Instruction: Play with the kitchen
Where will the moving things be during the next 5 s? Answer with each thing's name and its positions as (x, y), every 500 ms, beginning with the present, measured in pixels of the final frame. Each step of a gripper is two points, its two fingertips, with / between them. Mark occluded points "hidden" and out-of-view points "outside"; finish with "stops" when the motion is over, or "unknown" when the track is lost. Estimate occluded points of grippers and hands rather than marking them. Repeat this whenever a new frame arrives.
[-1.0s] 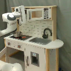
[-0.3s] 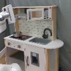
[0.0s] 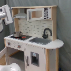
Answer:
gripper: (13, 9)/(15, 16) (9, 9)/(12, 16) (7, 9)/(10, 17) (6, 10)/(8, 18) (5, 12)/(8, 21) (9, 13)/(12, 22) (16, 13)/(18, 22) (23, 13)/(25, 22) (28, 13)/(29, 22) (32, 12)/(33, 21) (33, 11)/(34, 19)

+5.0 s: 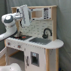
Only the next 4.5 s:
white toy microwave door: (39, 14) (39, 14) (39, 14) (39, 14) (39, 14) (39, 13) (39, 13) (40, 13) (40, 13) (41, 13)
gripper: (33, 11)/(34, 19) (34, 13)/(34, 17) (34, 15)/(34, 15) (32, 15)/(32, 15) (31, 14)/(31, 14) (31, 13)/(31, 13) (31, 14)/(31, 14) (30, 14)/(30, 14) (31, 13)/(31, 13) (28, 11)/(28, 11)

